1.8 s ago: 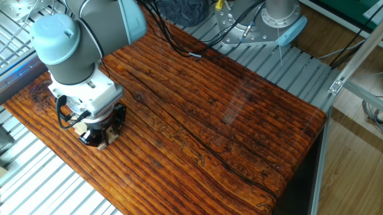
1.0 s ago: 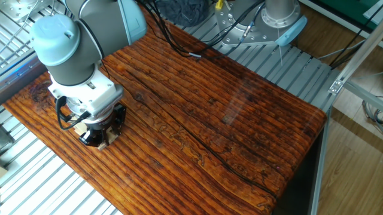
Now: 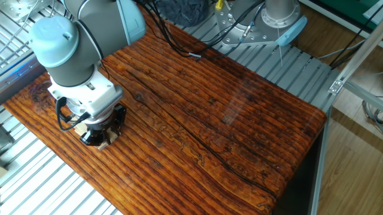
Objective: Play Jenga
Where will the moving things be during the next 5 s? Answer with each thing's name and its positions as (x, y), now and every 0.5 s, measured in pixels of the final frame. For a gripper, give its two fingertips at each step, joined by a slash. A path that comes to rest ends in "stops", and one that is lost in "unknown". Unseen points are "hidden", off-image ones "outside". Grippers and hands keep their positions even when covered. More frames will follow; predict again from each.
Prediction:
wooden Jenga block: (103, 128) (103, 128) (103, 128) (104, 129) (105, 131) (106, 132) (107, 133) (107, 135) (108, 136) stops
gripper: (118, 134)/(109, 142) (118, 135)/(109, 143) (118, 136)/(110, 144) (119, 138)/(110, 146) (119, 139)/(111, 148) (120, 141)/(111, 149) (121, 142)/(112, 150) (122, 144)/(113, 152) (123, 145)/(114, 153) (124, 147)/(116, 155) (125, 148)/(117, 156)

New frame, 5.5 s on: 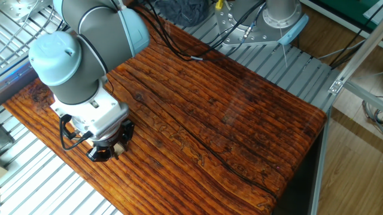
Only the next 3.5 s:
wooden Jenga block: (111, 140) (112, 142) (113, 143) (115, 146) (116, 153) (117, 157) hidden hidden
gripper: (126, 149)/(117, 157) (127, 150)/(118, 158) (128, 152)/(119, 159) (129, 154)/(121, 161) (135, 158)/(122, 169) (131, 176)/(130, 176) (125, 181)/(124, 182) (127, 187)/(126, 187)

